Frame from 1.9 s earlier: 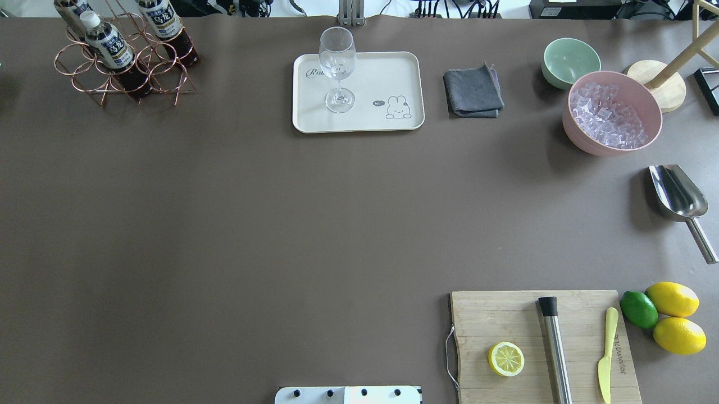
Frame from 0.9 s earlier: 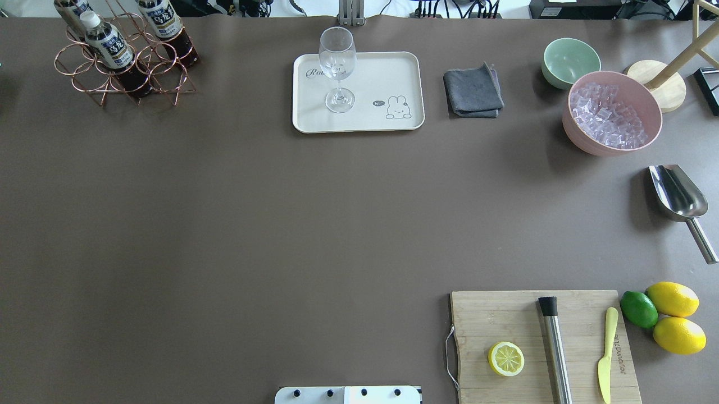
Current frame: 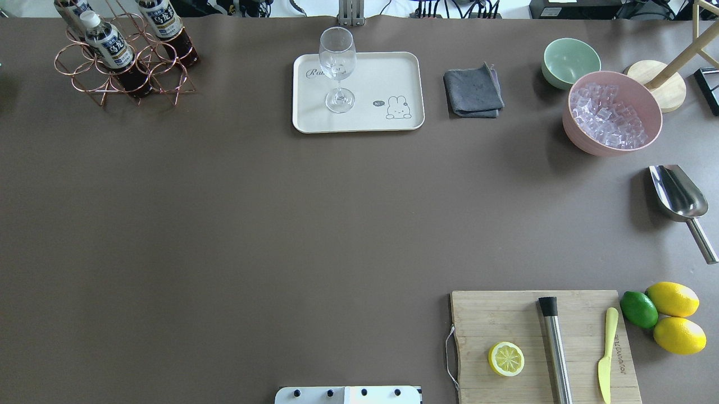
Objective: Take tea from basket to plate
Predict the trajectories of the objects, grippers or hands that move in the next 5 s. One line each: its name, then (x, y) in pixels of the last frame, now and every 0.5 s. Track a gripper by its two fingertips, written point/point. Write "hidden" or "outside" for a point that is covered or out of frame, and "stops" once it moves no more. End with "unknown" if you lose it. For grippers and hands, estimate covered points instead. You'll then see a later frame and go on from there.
copper wire basket: (124, 61) (124, 61) (124, 61) (124, 61) (124, 61) (124, 61) (124, 61) (124, 61) (117, 56) (99, 45) (107, 68)
tea bottle with white cap: (166, 25) (166, 25) (166, 25) (166, 25) (166, 25) (166, 25) (166, 25) (166, 25) (161, 21) (148, 10) (161, 31)
tea bottle with white cap: (117, 55) (117, 55) (117, 55) (117, 55) (117, 55) (117, 55) (117, 55) (117, 55) (111, 50) (94, 39) (99, 63)
tea bottle with white cap: (82, 22) (82, 22) (82, 22) (82, 22) (82, 22) (82, 22) (82, 22) (82, 22) (74, 23) (53, 17) (57, 34)
robot's left gripper: outside outside/(6, 40) outside outside outside outside outside outside outside outside outside

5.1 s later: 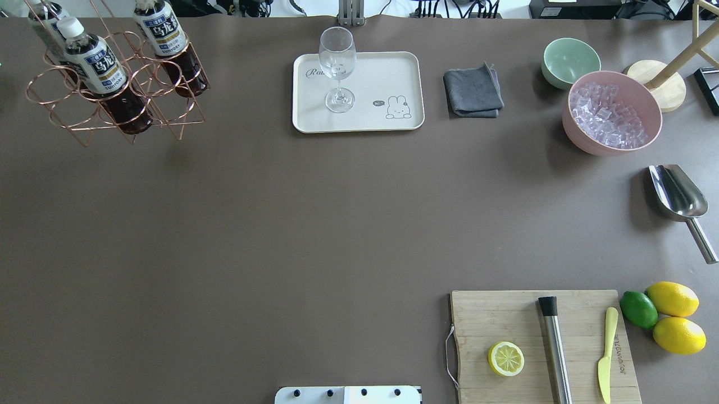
copper wire basket: (115, 80) (167, 110) (197, 143) (248, 185) (326, 232) (378, 240) (369, 239) (361, 241) (360, 251) stops
tea bottle with white cap: (170, 43) (223, 77) (252, 108) (300, 145) (376, 194) (425, 204) (415, 204) (407, 205) (403, 214) stops
tea bottle with white cap: (106, 76) (162, 119) (193, 154) (246, 198) (325, 246) (376, 256) (367, 255) (360, 257) (360, 266) (355, 267) (353, 266)
tea bottle with white cap: (63, 44) (117, 74) (144, 109) (193, 157) (270, 205) (320, 211) (311, 211) (304, 214) (301, 226) stops
robot's left gripper: outside (93, 3)/(94, 17) (120, 28)/(122, 42) (192, 95)/(195, 109) (306, 158)/(309, 172) (369, 180)/(373, 195) (366, 180)/(370, 194) (351, 183)/(355, 196) (345, 184)/(348, 197) (340, 180)/(343, 194) (331, 176)/(334, 190)

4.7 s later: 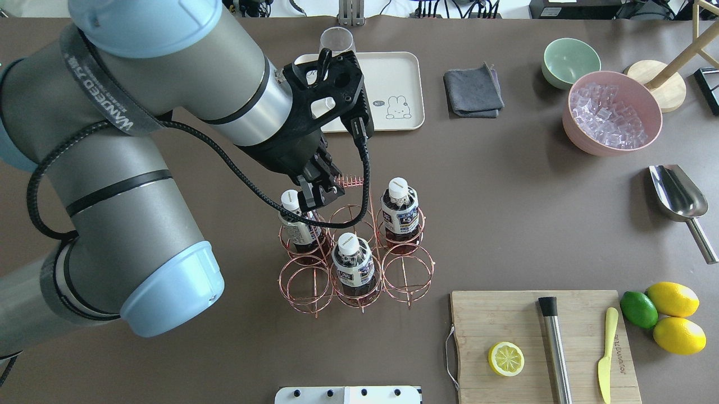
tea bottle with white cap: (401, 214) (399, 213) (397, 211) (398, 212) (398, 214) (400, 219) (402, 218) (404, 209) (408, 190) (422, 125) (437, 59)
robot's right gripper: outside (686, 163)/outside (549, 129)/(592, 151) (449, 150)/(493, 175) (394, 157)/(439, 184) (376, 178)/(416, 201) (378, 191)/(405, 206) (383, 196)/(401, 206) (397, 164)/(415, 176) (431, 87)/(449, 104) (437, 28)/(453, 43)

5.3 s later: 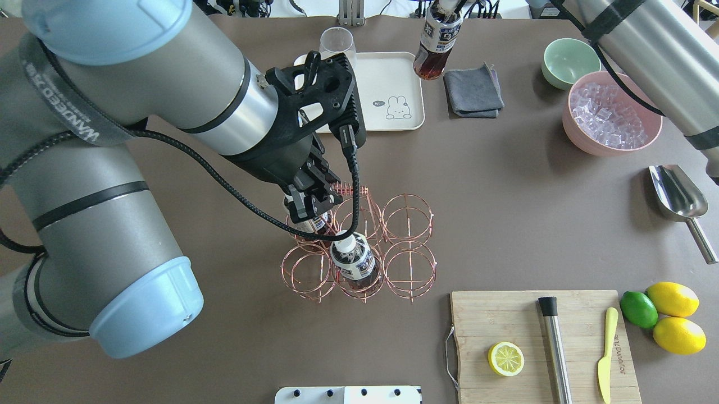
copper wire basket: (357, 245) (346, 209) (292, 154) (183, 84) (107, 57) (95, 48) (94, 44) (99, 45) (101, 47) (98, 51) (95, 54)
tea bottle with white cap: (439, 35) (419, 42) (396, 60) (388, 69) (387, 70) stops
tea bottle with white cap: (355, 260) (340, 222) (286, 169) (177, 94) (98, 58) (82, 44) (80, 41) (86, 44) (87, 47) (84, 51) (81, 53)
tea bottle with white cap: (309, 219) (291, 178) (232, 125) (123, 57) (50, 30) (41, 18) (43, 15) (50, 18) (51, 21) (49, 26) (47, 28)
robot's left gripper: (337, 186)/(339, 200) (315, 149)/(318, 164) (246, 63)/(250, 79) outside outside outside outside outside outside outside outside
robot's right gripper: (433, 7)/(449, 19) (412, 19)/(428, 27) (386, 40)/(402, 46) (380, 48)/(396, 53) (380, 48)/(396, 54) (377, 44)/(402, 53) (376, 17)/(409, 30) (444, 27)/(483, 40) (568, 86)/(613, 83) (703, 144)/outside outside

